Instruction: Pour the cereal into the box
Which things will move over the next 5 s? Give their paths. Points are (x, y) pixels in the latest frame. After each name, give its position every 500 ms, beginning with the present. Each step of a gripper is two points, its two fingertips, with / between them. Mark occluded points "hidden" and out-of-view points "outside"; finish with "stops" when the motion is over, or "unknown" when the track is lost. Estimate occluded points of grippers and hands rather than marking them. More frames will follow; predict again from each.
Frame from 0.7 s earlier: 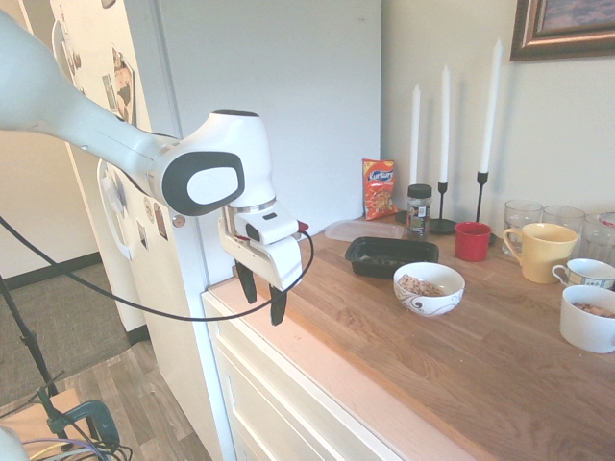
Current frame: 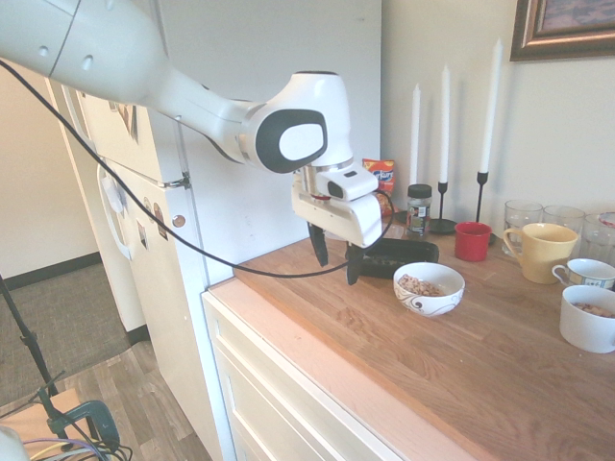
white patterned bowl: (429, 289) (429, 289) (429, 289) (429, 289) (429, 289) (430, 288) (429, 285) (421, 270) (408, 247) (400, 227) (411, 221)
cereal: (422, 289) (422, 289) (422, 289) (422, 289) (423, 289) (424, 287) (423, 284) (416, 270) (404, 250) (396, 233) (404, 231)
robot gripper: (324, 265)/(351, 284) (386, 276)/(417, 296) (449, 287)/(483, 308) (447, 292)/(475, 312) (446, 297)/(466, 316) (446, 302)/(458, 315) (447, 298)/(455, 308) (440, 276)/(447, 285) (426, 249)/(435, 256) (417, 224)/(427, 230) (427, 212)/(438, 214)

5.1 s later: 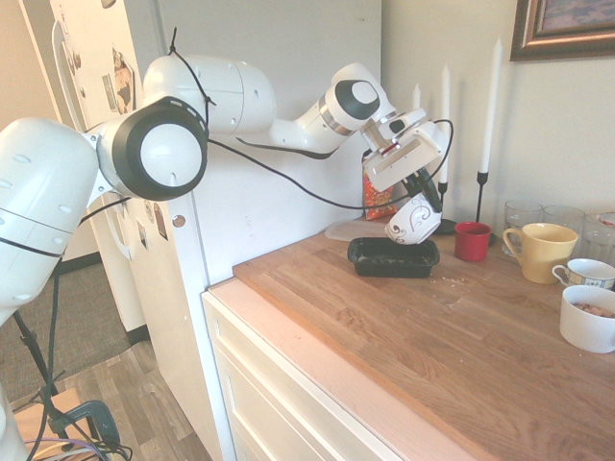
white patterned bowl: (413, 220) (415, 217) (410, 217) (411, 213) (408, 210) (402, 210) (401, 220) (396, 225) (398, 229) (419, 244) (447, 274)
cereal: (406, 230) (406, 234) (392, 257) stops
robot gripper: (429, 209)/(440, 210) (426, 201)/(435, 198) (421, 196)/(431, 192) (421, 195)/(431, 191) (406, 188)/(414, 181) (400, 189)/(407, 181) (400, 201)/(409, 194) (401, 210)/(410, 205) (411, 224)/(421, 224) (438, 250)/(447, 257) (468, 288)/(475, 298)

